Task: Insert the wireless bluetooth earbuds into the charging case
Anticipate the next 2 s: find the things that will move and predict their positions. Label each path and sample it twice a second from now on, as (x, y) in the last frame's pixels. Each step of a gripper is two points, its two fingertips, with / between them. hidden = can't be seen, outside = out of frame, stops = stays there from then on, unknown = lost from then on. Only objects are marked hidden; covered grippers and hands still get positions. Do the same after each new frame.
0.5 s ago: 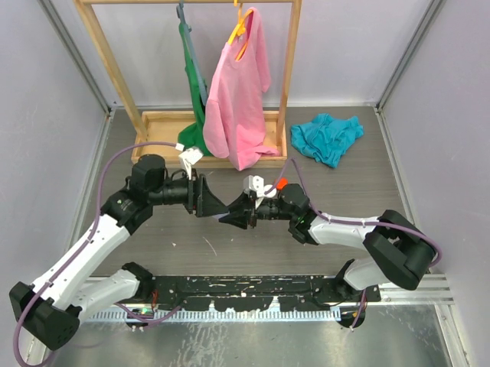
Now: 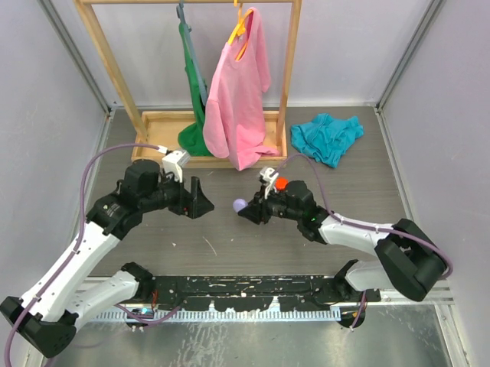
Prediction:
purple round charging case: (240, 206) (270, 205) hidden hidden (271, 203)
robot's left gripper: (195, 198)/(213, 205) (142, 196)/(172, 195) (129, 198)/(159, 196) (127, 200)/(158, 197) (122, 210)/(151, 206)
robot's right gripper: (240, 212)/(243, 208) (266, 211)/(271, 211) (263, 203)/(273, 205) (274, 198)/(296, 201) (312, 177)/(341, 178)

